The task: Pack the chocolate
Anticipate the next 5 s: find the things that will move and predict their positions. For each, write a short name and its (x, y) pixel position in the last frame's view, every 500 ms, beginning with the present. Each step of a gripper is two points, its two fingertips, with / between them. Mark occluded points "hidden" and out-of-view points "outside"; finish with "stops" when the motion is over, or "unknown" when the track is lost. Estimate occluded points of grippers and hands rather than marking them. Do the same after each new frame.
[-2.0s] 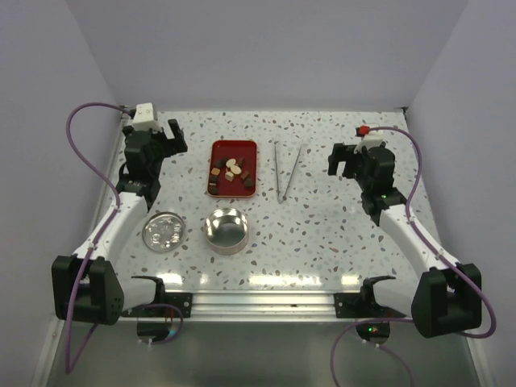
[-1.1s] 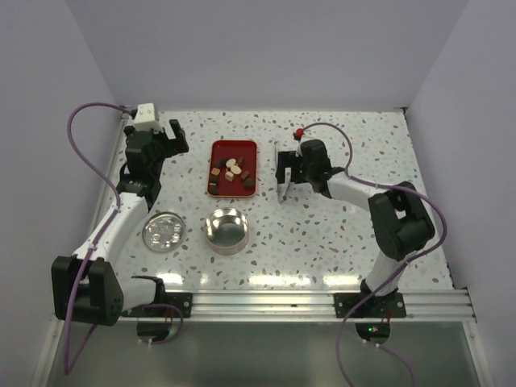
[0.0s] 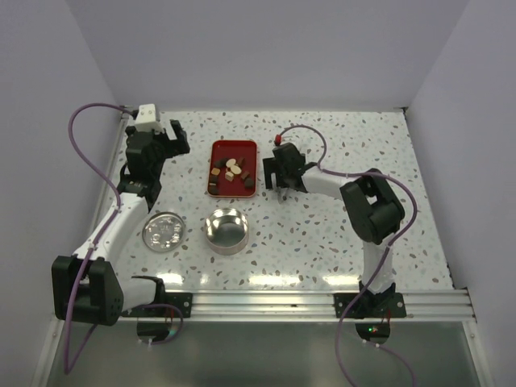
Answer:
metal tongs: (285, 171) (285, 170) (288, 166) (289, 161) (278, 156) (269, 162) (262, 170) (260, 174) (261, 174) stops
robot's right gripper: (270, 182)/(294, 178) (278, 181)/(292, 178) (282, 174)/(296, 171) (288, 171)/(302, 167) (277, 166)/(291, 161) (264, 173)/(276, 167) (262, 181)/(273, 177) (262, 181)/(272, 177) (262, 182)/(270, 180) (265, 181)/(271, 179) (266, 172)/(272, 170)

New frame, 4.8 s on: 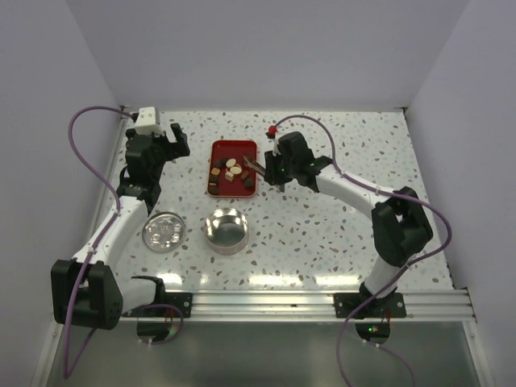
metal tongs: (263, 173) (265, 169) (263, 204) (263, 217) (263, 220) (257, 204) (254, 189) (255, 185) (255, 181) (254, 182) (254, 185)
brown chocolate piece: (245, 161) (240, 152) (227, 194) (225, 209) (219, 227) (216, 234) stops
robot's right gripper: (266, 178)/(272, 176) (271, 176)/(277, 174) (273, 208)/(278, 204) (273, 227)/(277, 222) (272, 228)/(277, 222) (266, 211)/(272, 205) (259, 195)/(265, 190) (261, 192)/(267, 187) stops

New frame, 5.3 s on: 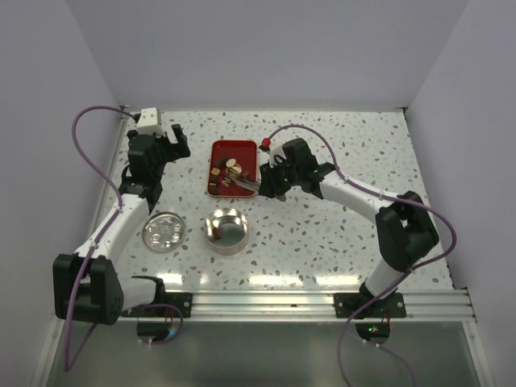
metal tongs: (254, 186) (255, 188) (253, 188) (253, 190) (253, 192) (256, 188) (261, 199) (265, 214) (264, 218) (265, 207) (266, 184)
square white chocolate: (229, 176) (229, 177) (229, 178) (229, 178) (229, 179) (228, 176) (227, 190) (227, 208) (225, 223) (223, 239) (223, 239)
robot's right gripper: (260, 192)/(266, 188) (261, 195)/(267, 190) (260, 194)/(266, 189) (258, 196)/(265, 192) (260, 198)/(265, 194) (263, 194)/(268, 190) (273, 203)/(278, 198) (274, 223)/(278, 218) (274, 227)/(279, 219) (270, 214)/(275, 208) (273, 189)/(279, 184)

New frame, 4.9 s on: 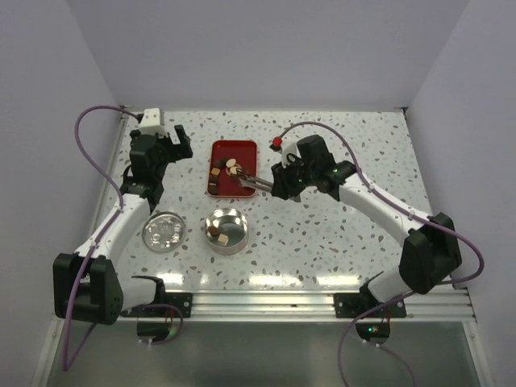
metal tongs: (267, 185) (262, 177) (261, 174) (260, 176) (261, 176) (260, 183) (258, 200) (262, 213) (265, 215) (264, 210) (262, 193)
oval white chocolate: (235, 169) (235, 169) (235, 169) (235, 169) (235, 166) (231, 174) (223, 192) (226, 212) (227, 225) (235, 226) (233, 224)
robot's right gripper: (272, 193)/(279, 187) (269, 183)/(276, 177) (267, 182)/(274, 176) (269, 185)/(274, 181) (269, 183)/(273, 179) (270, 178)/(274, 174) (270, 204)/(273, 200) (274, 218)/(277, 214) (274, 220)/(279, 215) (275, 219)/(279, 213) (267, 197)/(273, 192)

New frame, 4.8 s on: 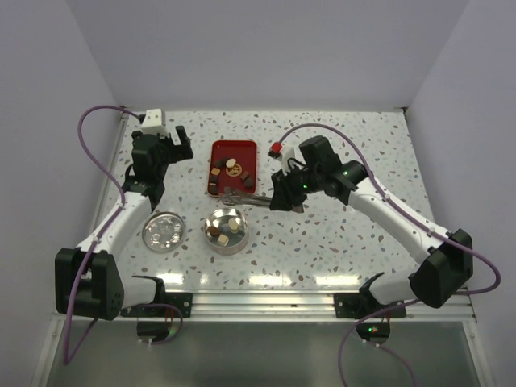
metal tongs: (261, 202) (265, 179) (268, 178) (269, 179) (270, 177) (272, 176) (268, 173) (269, 175) (269, 177) (265, 179) (262, 172)
robot's right gripper: (271, 207)/(276, 201) (272, 185)/(278, 181) (275, 184)/(282, 179) (275, 186)/(282, 181) (276, 184)/(283, 178) (277, 182)/(283, 178) (273, 178)/(280, 174) (274, 181)/(281, 176) (274, 183)/(281, 178) (270, 186)/(275, 182) (267, 174)/(272, 171)

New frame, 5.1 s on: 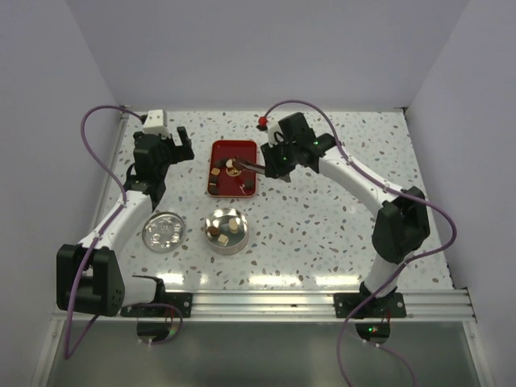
metal tongs: (261, 169) (267, 182) (266, 213) (266, 213) (267, 201) (273, 182) (274, 183) (273, 186) stops
rectangular brown chocolate: (238, 164) (234, 174) (228, 212) (225, 218) stops
robot's right gripper: (267, 174)/(272, 171) (276, 188)/(280, 184) (276, 216)/(280, 212) (275, 218)/(279, 212) (273, 205)/(278, 200) (277, 187)/(284, 183) (279, 188)/(286, 183) (278, 191)/(286, 185) (276, 189)/(284, 183) (274, 191)/(282, 185) (275, 190)/(281, 185)

